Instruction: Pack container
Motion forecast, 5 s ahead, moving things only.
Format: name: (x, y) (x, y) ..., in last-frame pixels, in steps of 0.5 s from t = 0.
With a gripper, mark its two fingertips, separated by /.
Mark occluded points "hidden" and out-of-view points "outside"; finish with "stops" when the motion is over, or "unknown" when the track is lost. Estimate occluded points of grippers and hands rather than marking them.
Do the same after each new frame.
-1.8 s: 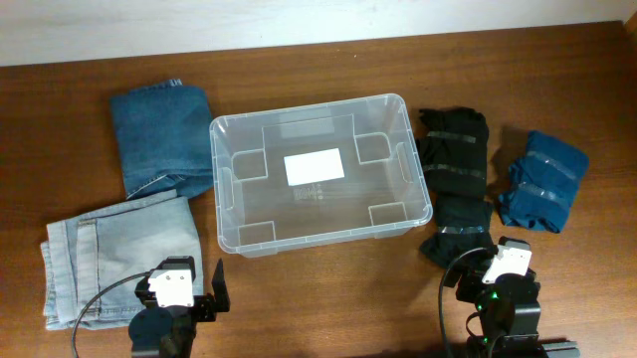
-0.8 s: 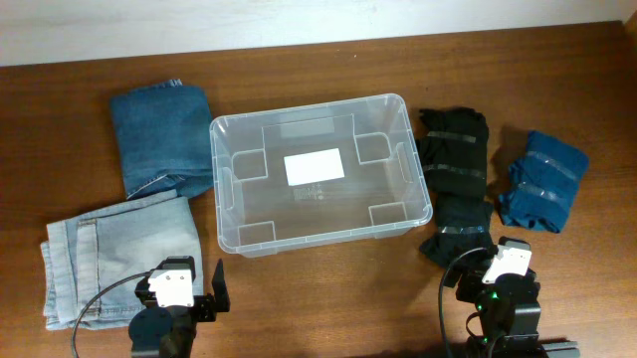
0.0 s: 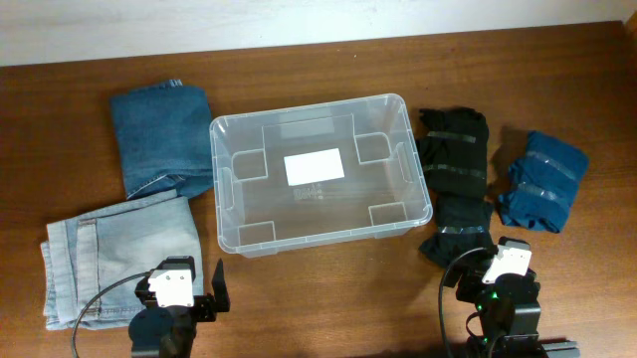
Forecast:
folded dark blue jeans: (163, 140) (163, 140) (163, 140) (163, 140) (163, 140) (163, 140) (163, 140) (163, 140) (164, 138) (155, 140) (221, 110)
left gripper: (165, 259)/(220, 259) (167, 243)/(225, 247) (162, 179)/(219, 192) (134, 131)/(178, 154) (82, 127)/(111, 150) (70, 144)/(102, 155) (95, 143)/(122, 153) (119, 141)/(141, 151) (132, 147)/(140, 153) (119, 129)/(126, 135) (199, 95)/(207, 104)

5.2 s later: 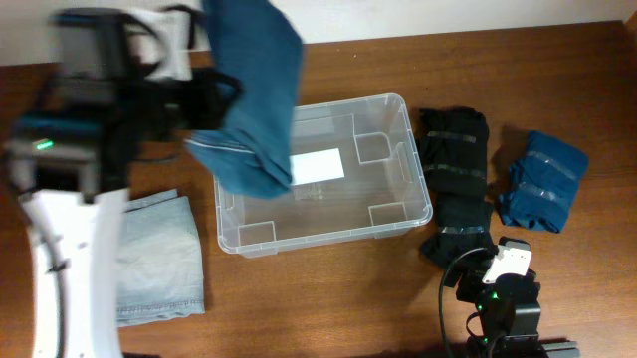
folded dark blue jeans: (248, 97) (338, 137) (375, 151) (372, 161) (362, 179) (337, 186) stops
folded light blue jeans: (125, 262) (125, 262) (125, 262) (125, 262) (125, 262) (125, 262) (125, 262) (125, 262) (125, 262) (125, 262) (123, 236)
left gripper: (231, 82)/(240, 92) (338, 107)/(344, 119) (373, 129)/(379, 139) (374, 144)/(380, 154) (366, 162)/(371, 171) (199, 111)/(216, 137) (25, 183)/(46, 195) (35, 268)/(53, 277) (114, 232)/(134, 249) (147, 244)/(157, 256) (134, 200)/(144, 214)

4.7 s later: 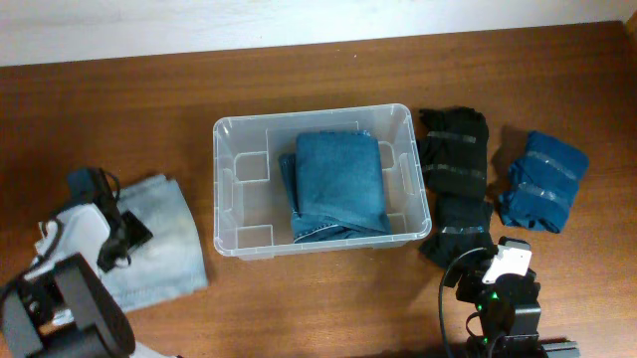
folded light blue jeans: (124, 251) (121, 223) (118, 202) (118, 202) (118, 202) (123, 194) (139, 170) (143, 163) (145, 159) (146, 157) (151, 148)
left gripper: (140, 225)/(150, 237) (128, 178)/(139, 195) (101, 156)/(113, 174) (38, 199)/(51, 216) (49, 231)/(28, 276) (89, 230)/(70, 264) (120, 205)/(103, 217) (122, 199)/(108, 217) (105, 210)/(101, 234) (115, 207)/(114, 231) (156, 188)/(146, 204)

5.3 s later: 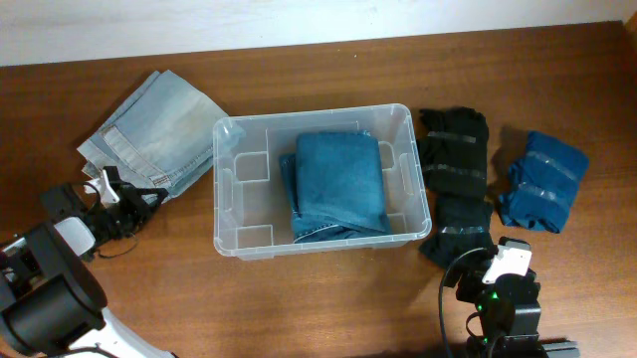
folded light blue jeans: (156, 138) (147, 136) (159, 121) (339, 144) (366, 138) (367, 134) (362, 171) (328, 177) (319, 186) stops
left gripper: (167, 192)/(159, 201) (148, 167)/(142, 177) (143, 112)/(136, 126) (319, 130)/(311, 139) (359, 130)/(353, 135) (360, 127)/(354, 132) (341, 159)/(335, 164) (282, 177)/(277, 183) (270, 149)/(276, 161) (348, 193)/(336, 213) (362, 199)/(345, 220)

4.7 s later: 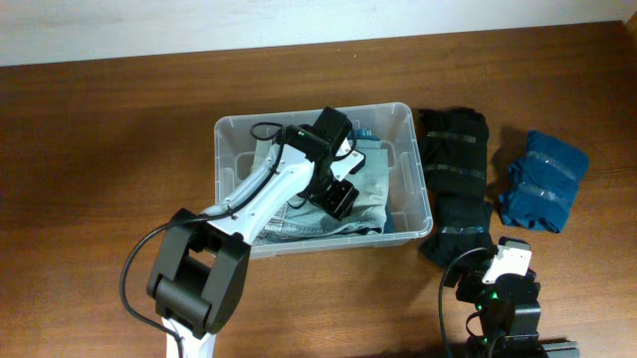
left gripper: (356, 196)/(342, 218) (366, 202)/(347, 221) (377, 216)/(354, 230) (382, 211)/(358, 226) (340, 144)/(324, 176) (204, 99)/(233, 144) (58, 92)/(142, 140) (52, 96)/(140, 144) stops
right gripper: (453, 252)/(503, 242) (453, 252)/(503, 242) (453, 252)/(503, 242) (453, 252)/(503, 242) (453, 252)/(503, 242) (436, 247)/(484, 235) (424, 237)/(471, 224) (473, 206)/(515, 195) (512, 166)/(524, 142) (563, 173)/(577, 183) (545, 173)/(556, 186)

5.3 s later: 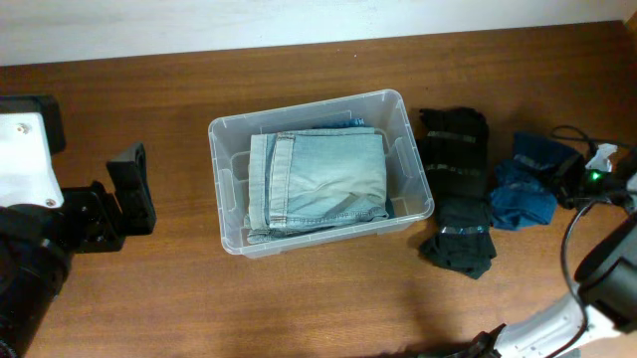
taped blue garment bundle: (532, 181) (435, 139) (364, 133) (311, 150) (258, 167) stops
large taped black garment bundle: (454, 153) (454, 153) (454, 153) (454, 153) (454, 153) (454, 153) (454, 153) (444, 159) (453, 123) (370, 148) (320, 162)
right gripper: (538, 174)/(545, 182) (439, 141)/(447, 148) (380, 128)/(389, 131) (347, 130)/(358, 126) (315, 132)/(326, 121) (419, 131)/(430, 125) (468, 151)/(476, 167) (444, 159)/(450, 166) (448, 139)/(454, 145) (368, 155)/(374, 161) (320, 164)/(326, 170)

